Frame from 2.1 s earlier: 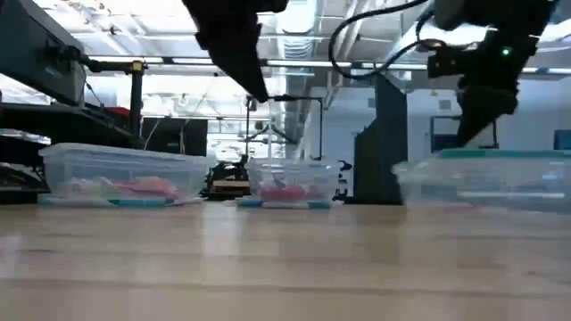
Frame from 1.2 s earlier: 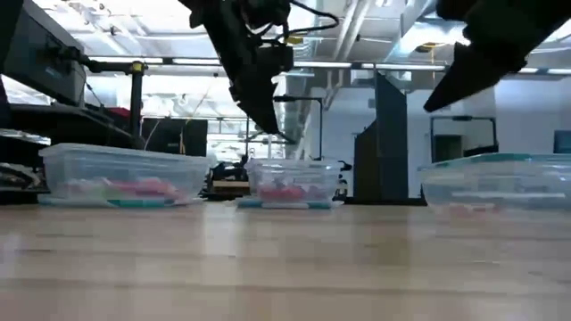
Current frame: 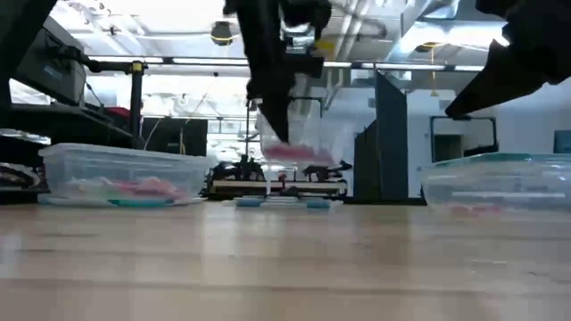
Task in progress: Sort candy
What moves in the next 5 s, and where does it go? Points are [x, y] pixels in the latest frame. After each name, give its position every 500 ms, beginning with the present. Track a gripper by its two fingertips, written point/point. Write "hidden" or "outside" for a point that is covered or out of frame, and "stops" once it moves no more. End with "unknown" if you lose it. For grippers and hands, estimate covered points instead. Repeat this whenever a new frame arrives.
small clear container with candy: [303, 141] [291, 119] [255, 173] [240, 177] stops
clear lid with teal rim: [285, 204] [285, 204] [285, 204] [285, 204] [285, 204] [285, 204] [290, 203] [296, 202] [299, 199] [310, 175] [315, 118]
robot's left gripper: [289, 131]/[289, 131] [268, 104]/[268, 104] [225, 165]/[225, 165] [178, 135]/[160, 122] [211, 74]/[205, 72] [267, 129]/[270, 130] [260, 181]/[263, 184] [271, 200]/[273, 204] [272, 200]/[274, 204] [279, 124]/[282, 125] [261, 56]/[265, 50]
robot's right gripper: [447, 113]/[447, 113] [471, 85]/[471, 85] [463, 105]/[463, 105] [424, 109]/[433, 114] [347, 125]/[359, 131] [342, 178]/[357, 189] [333, 185]/[348, 197] [331, 195]/[347, 207] [339, 202]/[340, 203] [340, 160]/[340, 160] [344, 66]/[344, 66]

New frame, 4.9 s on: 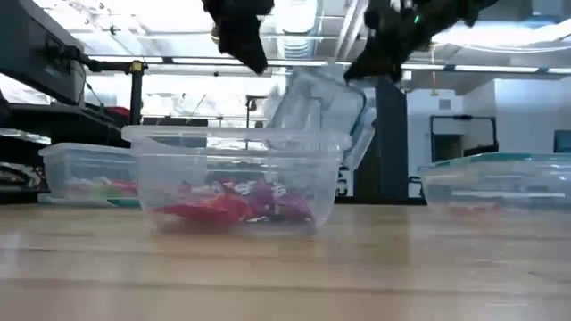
clear lid with teal rim: [317, 120] [310, 107] [303, 95] [275, 76] [259, 54] [268, 34] [273, 16] [281, 18] [290, 22] [281, 35] [260, 55]
robot's left gripper: [263, 65]/[267, 61] [258, 50]/[260, 44] [263, 71]/[264, 67] [238, 54]/[238, 53] [208, 11]/[208, 11] outside outside outside outside outside outside
robot's right gripper: [344, 79]/[344, 79] [344, 51]/[344, 51] [345, 49]/[345, 49] [349, 8]/[347, 12] outside outside [434, 9]/[428, 17] outside/[388, 11] outside/[383, 1] [379, 20]/[379, 20] [339, 51]/[339, 51]

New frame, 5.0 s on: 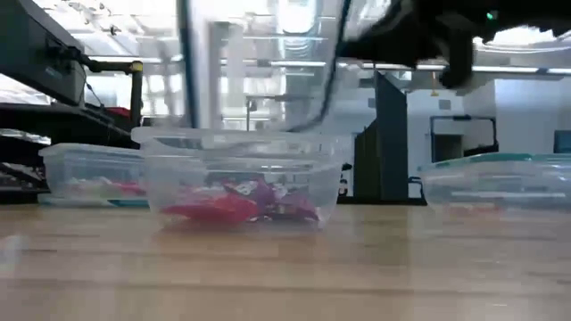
small clear container with candy: [242, 177] [242, 177] [277, 175] [284, 174] [273, 174] [263, 174] [256, 174] [253, 174] stops
clear lid with teal rim: [260, 55] [214, 61] [205, 54] [227, 31] [238, 45] [248, 59] [256, 76] [259, 96] [248, 116] stops
robot's left gripper: outside outside outside outside outside outside outside outside outside outside [110, 48]/[116, 45]
robot's right gripper: [339, 51]/[339, 51] [306, 44]/[306, 44] [316, 45]/[316, 45] [333, 6]/[334, 6] [354, 22]/[354, 22] [347, 57]/[347, 57] [343, 112]/[341, 105] [332, 139]/[330, 129] [342, 171]/[334, 151] [397, 141]/[384, 129] [495, 108]/[455, 120]

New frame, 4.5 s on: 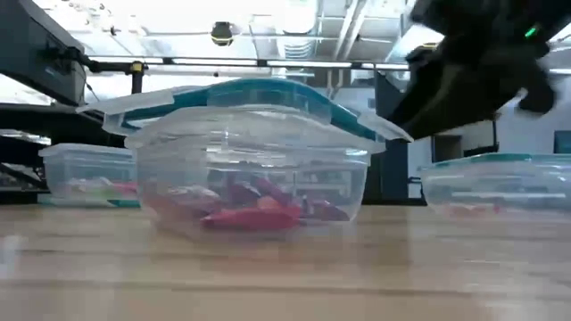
clear lid with teal rim: [248, 116] [248, 116] [248, 116] [248, 116] [248, 116] [248, 117] [255, 121] [257, 125] [251, 131] stops
robot's left gripper: outside [110, 48]/[116, 45] [66, 124]/[66, 120] outside outside [234, 65]/[242, 22] [188, 120]/[196, 99] [153, 116]/[155, 109] [143, 108]/[142, 103] [153, 73]/[150, 67] [223, 55]/[226, 48]
robot's right gripper: [397, 141]/[384, 129] [495, 108]/[455, 120] [478, 155]/[445, 170] [477, 184]/[446, 190] [488, 182]/[450, 187] [461, 140]/[429, 159] [461, 141]/[429, 159] [461, 141]/[429, 159] [464, 142]/[431, 160] [456, 89]/[424, 115] [434, 129]/[418, 136]

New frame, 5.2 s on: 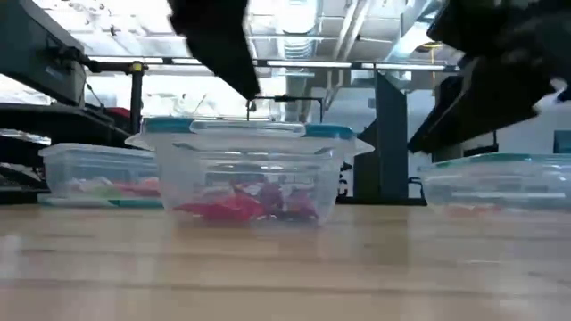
small clear container with candy: [249, 177] [235, 177] [220, 176] [220, 176] [220, 176] [220, 176] [231, 176] [241, 176] [231, 174] [220, 173] [227, 175]
clear lid with teal rim: [249, 133] [235, 130] [221, 128] [221, 128] [221, 128] [221, 128] [232, 128] [242, 128] [231, 125] [220, 123] [227, 126]
robot's left gripper: [260, 83]/[264, 79] [285, 130]/[289, 127] [266, 103]/[269, 98] [123, 41]/[118, 37] [42, 179]/[30, 175] [130, 197]/[126, 199] [148, 191]/[144, 193] [153, 186]/[149, 187] [151, 187]/[148, 188] [151, 188]/[147, 189] [123, 205]/[115, 205]
robot's right gripper: [419, 150]/[409, 149] [404, 165]/[394, 163] [403, 159]/[393, 158] [392, 125]/[383, 130] [379, 114]/[371, 120] [373, 134]/[366, 138] [349, 117]/[346, 126] [350, 113]/[344, 121] [333, 137]/[327, 137] [322, 129]/[318, 131] [340, 128]/[331, 131]

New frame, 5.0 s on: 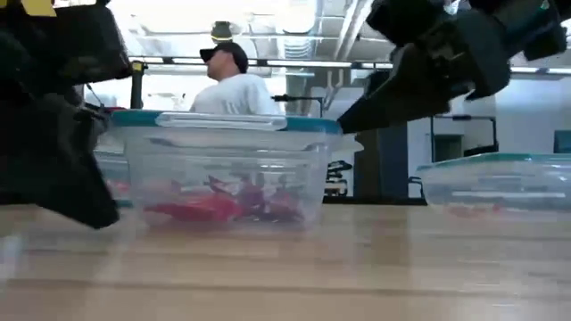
small clear container with candy: [227, 175] [227, 175] [233, 174] [252, 172] [256, 172] [267, 171] [282, 171] [296, 171] [310, 171] [311, 171] [328, 171]
clear lid with teal rim: [227, 126] [227, 126] [233, 126] [250, 123] [252, 122] [261, 116] [278, 115] [296, 114] [315, 113] [316, 113] [330, 111]
robot's left gripper: [123, 205]/[115, 205] [167, 22]/[163, 8] [226, 119]/[228, 116] [235, 132]/[237, 127] [220, 103]/[222, 101] [204, 133]/[208, 130] [233, 79]/[237, 66] [223, 89]/[224, 81] [220, 101]/[221, 96] [213, 137]/[212, 134] [235, 169]/[235, 168]
robot's right gripper: [340, 128]/[331, 131] [328, 32]/[323, 51] [254, 112]/[260, 121] [257, 126]/[260, 132] [284, 65]/[281, 95] [308, 143]/[303, 153] [339, 77]/[330, 96] [261, 81]/[271, 98] [247, 153]/[249, 153] [250, 163]/[250, 163] [251, 168]/[251, 168]

